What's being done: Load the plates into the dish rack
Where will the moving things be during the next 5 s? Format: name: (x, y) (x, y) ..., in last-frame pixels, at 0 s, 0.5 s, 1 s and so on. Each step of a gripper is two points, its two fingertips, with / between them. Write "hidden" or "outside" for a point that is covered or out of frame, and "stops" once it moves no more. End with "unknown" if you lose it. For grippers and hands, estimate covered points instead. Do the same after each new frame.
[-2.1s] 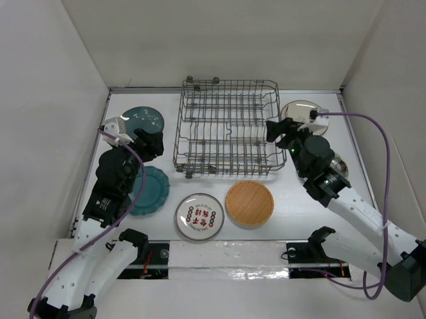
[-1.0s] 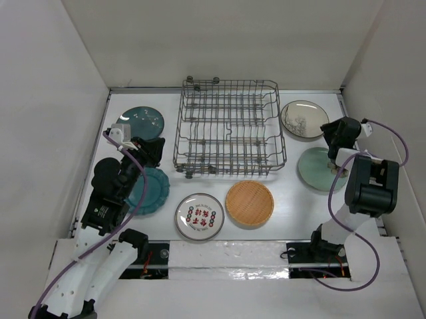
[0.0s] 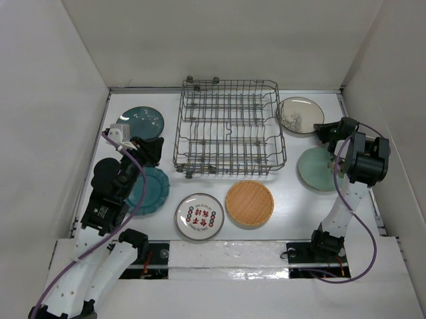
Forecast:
cream plate with tree pattern: (300, 116) (311, 113) (295, 86) (282, 102) (270, 109) (270, 108) (272, 108) (268, 112) (268, 113) stops
robot's right gripper: (315, 125)/(315, 126) (324, 125)/(324, 125) (311, 91)/(311, 91) (296, 102)/(296, 102) (280, 108)/(280, 108) (284, 102)/(284, 102) (284, 104)/(284, 104) (279, 106)/(281, 107) (275, 102)/(278, 103) (271, 103)/(276, 105) (267, 100)/(271, 101)

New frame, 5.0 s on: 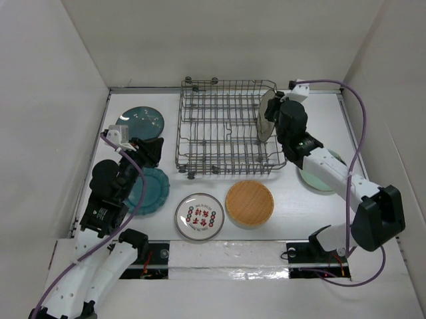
teal scalloped plate: (144, 191) (144, 191) (144, 191) (142, 191) (140, 193) (140, 196) (150, 197) (161, 162) (216, 116) (253, 101) (258, 106)
robot's left gripper: (157, 137)/(162, 137) (151, 137)/(152, 137) (150, 137)/(152, 137) (150, 137)/(153, 137) (151, 137)/(154, 137) (151, 137)/(154, 137) (148, 137)/(152, 137) stops
robot's right gripper: (267, 100)/(271, 101) (182, 171)/(183, 170) (169, 195)/(179, 193) (160, 193)/(169, 191) (159, 190)/(161, 190) (158, 187)/(159, 187) (164, 182)/(164, 182) (177, 150)/(177, 150) (244, 99)/(245, 99) (266, 90)/(267, 90) (268, 93)/(269, 93)

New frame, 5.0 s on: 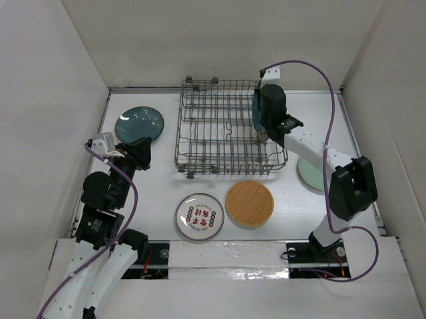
teal scalloped plate: (258, 106) (257, 113) (256, 116) stops
light green flower plate: (323, 169) (323, 169) (323, 169) (323, 169) (323, 169) (323, 169) (323, 169) (318, 163) (318, 151) (298, 95) (240, 79)
robot's right gripper: (268, 93)/(269, 93) (265, 99)/(266, 99) (261, 103)/(262, 103) (257, 106)/(260, 106) (253, 99)/(267, 101) (328, 135)/(328, 135) (342, 181)/(345, 195) (332, 174)/(333, 179) (332, 168)/(332, 168) (329, 109)/(329, 109) (261, 77)/(261, 77)

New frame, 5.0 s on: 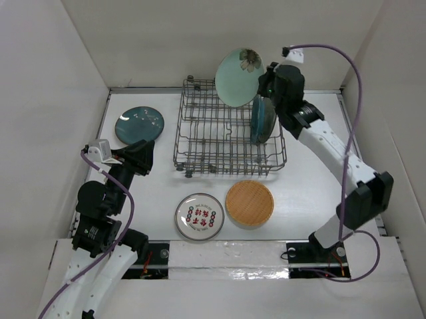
light green flower plate: (240, 78) (240, 95) (243, 102) (244, 109) (246, 114) (251, 115) stops
robot's right gripper: (263, 76)/(263, 76) (253, 86)/(253, 86) (255, 93)/(255, 93) (255, 99)/(255, 99) (253, 108)/(253, 108) (262, 109)/(262, 109) (253, 108)/(265, 107) (262, 112)/(262, 112) (269, 176)/(283, 180) (258, 193)/(267, 197) (264, 192)/(266, 193)

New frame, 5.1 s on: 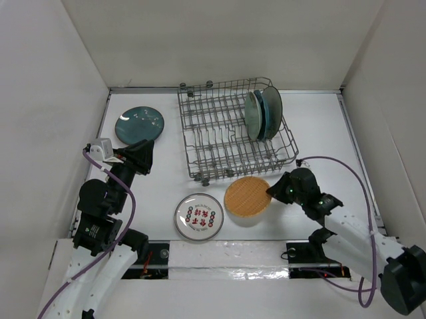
orange woven plate: (248, 197) (246, 188) (229, 145) (241, 118) stops
white plate with red characters: (199, 217) (199, 217) (199, 217) (199, 217) (199, 217) (199, 217) (199, 217) (199, 217) (198, 219) (204, 190) (219, 113)
robot's right gripper: (267, 191)/(268, 191) (260, 175)/(261, 175) (241, 124)/(242, 124) (247, 108)/(248, 107) (247, 107)/(248, 107) (242, 107)/(254, 105) (221, 150)/(221, 150) (221, 210)/(230, 206) (215, 212)/(215, 212) (212, 185)/(212, 185) (235, 113)/(235, 113)

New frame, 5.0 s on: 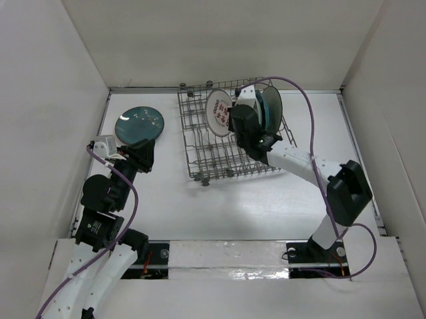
white plate with red characters: (219, 113) (230, 117) (228, 119) stops
dark teal round plate: (140, 126) (140, 126) (140, 126) (140, 126) (140, 126) (140, 126) (140, 126) (140, 125) (140, 126) (139, 124) (136, 116)
robot's left gripper: (147, 139)/(153, 139) (147, 139)/(153, 139) (148, 138)/(153, 138) (147, 137)/(153, 136) (149, 136)/(156, 134) (129, 134)/(132, 130) (123, 148)/(127, 136) (130, 146)/(131, 138) (132, 139)/(132, 137) (131, 145)/(131, 144) (128, 133)/(129, 132)
robot's right gripper: (235, 113)/(235, 113) (243, 116)/(243, 116) (237, 120)/(237, 120) (228, 121)/(234, 121) (231, 115)/(238, 114) (232, 144)/(232, 144) (230, 149)/(232, 148) (229, 150)/(231, 150) (229, 150)/(231, 149) (225, 151)/(234, 147) (213, 153)/(231, 146)

